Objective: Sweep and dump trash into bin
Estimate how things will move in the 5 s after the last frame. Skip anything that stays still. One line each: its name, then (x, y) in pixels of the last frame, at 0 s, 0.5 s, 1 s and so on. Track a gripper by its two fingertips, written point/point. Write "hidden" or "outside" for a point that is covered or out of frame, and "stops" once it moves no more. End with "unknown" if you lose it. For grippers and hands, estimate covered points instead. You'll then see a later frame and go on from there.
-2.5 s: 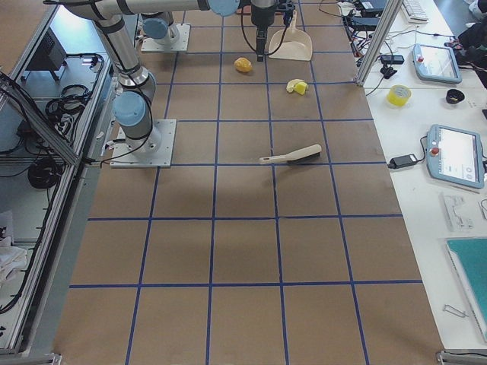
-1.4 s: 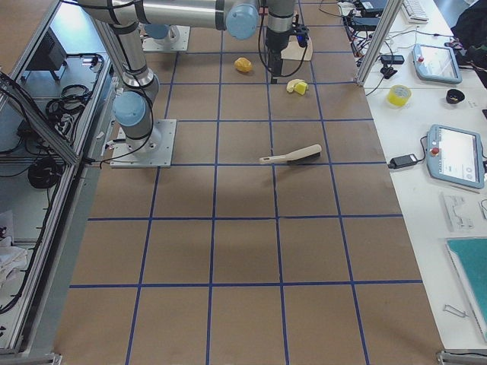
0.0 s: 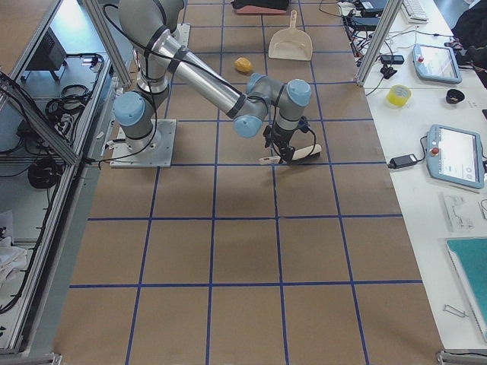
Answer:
beige hand brush with dark bristles: (292, 155) (292, 155) (292, 155) (292, 154) (293, 152) (293, 146) (293, 130) (288, 116) (284, 101) (282, 88) (287, 80)
beige dustpan: (291, 41) (291, 41) (291, 41) (291, 41) (291, 41) (291, 41) (291, 40) (296, 44) (301, 47) (303, 51) (297, 56)
yellow sponge piece: hidden hidden hidden (301, 88) hidden hidden (301, 88) (301, 88) (301, 88) (302, 86) (305, 77)
robot's left gripper: outside (290, 5)/(306, 4) (290, 16)/(305, 16) (288, 20)/(303, 21) (285, 22)/(300, 24) (286, 24)/(297, 26) (291, 21)/(296, 22) (295, 18)/(300, 18) (295, 26)/(301, 25) (293, 32)/(299, 31) (292, 33)/(298, 34)
robot's right gripper: (267, 148)/(280, 163) (266, 153)/(277, 167) (264, 156)/(274, 168) (266, 159)/(271, 166) (267, 160)/(270, 165) (268, 155)/(270, 160) (266, 128)/(268, 132) (265, 104)/(265, 108) (260, 88)/(259, 91) (259, 79)/(258, 83) (264, 71)/(263, 75)

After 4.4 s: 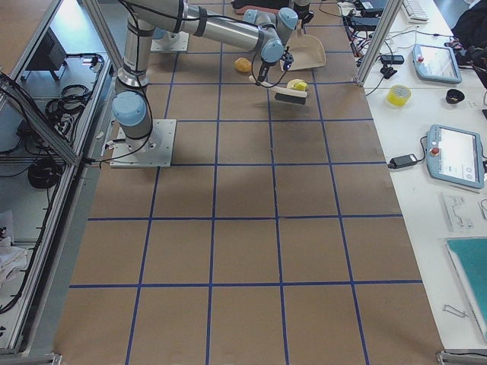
beige hand brush with dark bristles: (281, 90) (287, 83) (285, 70) (285, 66) (286, 64) (288, 65) (292, 76) (293, 86) (284, 90) (275, 95) (262, 90)
beige dustpan: (305, 50) (298, 55) (297, 57) (298, 57) (298, 58) (296, 56) (291, 47) (288, 40) hidden hidden hidden
yellow sponge piece: (301, 88) (305, 81) (305, 66) (305, 59) (305, 56) (304, 54) hidden hidden hidden hidden hidden
pale yellow curved scrap: (294, 84) (297, 79) (299, 64) (299, 58) (299, 56) (298, 54) hidden hidden hidden hidden hidden
robot's left gripper: (295, 30)/(301, 30) (292, 33)/(298, 33) (293, 35)/(299, 35) (294, 36)/(299, 36) (294, 36)/(299, 37) (293, 36)/(299, 37) (293, 35)/(298, 35) (280, 20)/(285, 21) (257, 20)/(263, 22) (248, 26)/(253, 27) (247, 28)/(253, 28)
robot's right gripper: (258, 81)/(257, 85) (262, 74)/(261, 78) (264, 63)/(263, 67) (261, 58)/(261, 62) (262, 57)/(263, 61) (266, 62)/(267, 66) (271, 72)/(271, 76) (266, 77)/(266, 81) (250, 71)/(250, 76) (248, 88)/(247, 93) (222, 89)/(220, 94)

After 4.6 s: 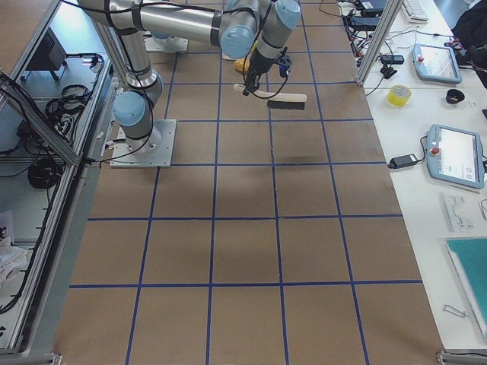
beige hand brush with dark bristles: (272, 97) (258, 88) (244, 79) (238, 70) (241, 62) (245, 54) (246, 53) (252, 55) (259, 59) (266, 63) (276, 85)
orange-brown lump: (243, 65) (243, 65) (243, 65) (244, 62) (247, 54) (249, 47) hidden hidden hidden hidden hidden
robot's left gripper: (247, 27)/(252, 28) (248, 28)/(253, 28) (250, 26)/(255, 26) (252, 25)/(257, 25) (252, 25)/(257, 25) (252, 26)/(257, 26) (252, 27)/(257, 27) (254, 30)/(260, 30) (253, 31)/(259, 31) (252, 28)/(258, 29) (263, 16)/(268, 16)
robot's right gripper: (242, 90)/(242, 95) (217, 85)/(216, 90) (213, 70)/(212, 73) (211, 56)/(209, 60) (212, 52)/(211, 56) (221, 44)/(219, 48) (224, 40)/(222, 45) (223, 48)/(222, 52) (228, 49)/(227, 53) (240, 53)/(239, 57) (257, 79)/(256, 83)

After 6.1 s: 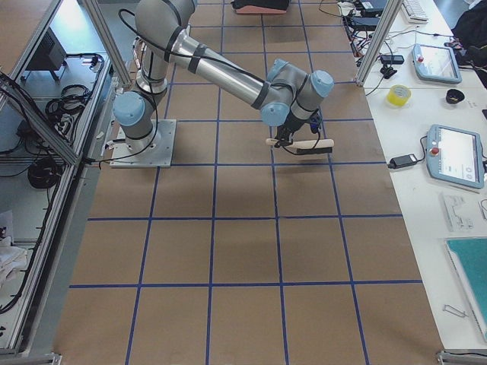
robot's right gripper: (275, 143)/(276, 149) (272, 150)/(272, 155) (271, 150)/(271, 155) (272, 149)/(272, 155) (277, 148)/(277, 158) (282, 143)/(283, 158) (297, 117)/(299, 134) (296, 77)/(299, 94) (279, 47)/(280, 62) (270, 44)/(270, 59) (270, 44)/(269, 59)

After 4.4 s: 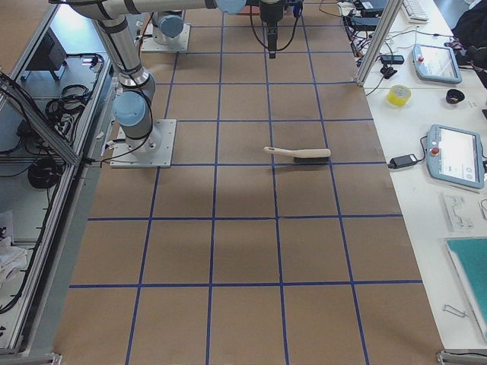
beige dustpan: hidden hidden hidden (296, 34) (298, 40) (295, 41) (293, 42) stops
robot's left gripper: outside outside (294, 7)/(300, 7) (295, 19)/(300, 19) (294, 23)/(300, 23) (292, 24)/(297, 24) (290, 24)/(296, 24) (287, 26)/(292, 27) (287, 26)/(292, 26) (285, 24)/(294, 24) (286, 20)/(297, 20)

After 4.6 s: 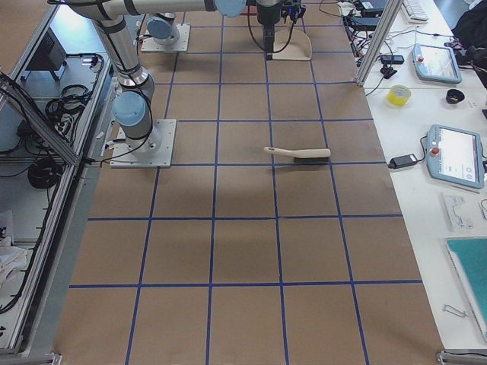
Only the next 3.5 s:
robot's left gripper: (285, 24)/(295, 24) (288, 16)/(298, 17) outside outside outside outside outside outside

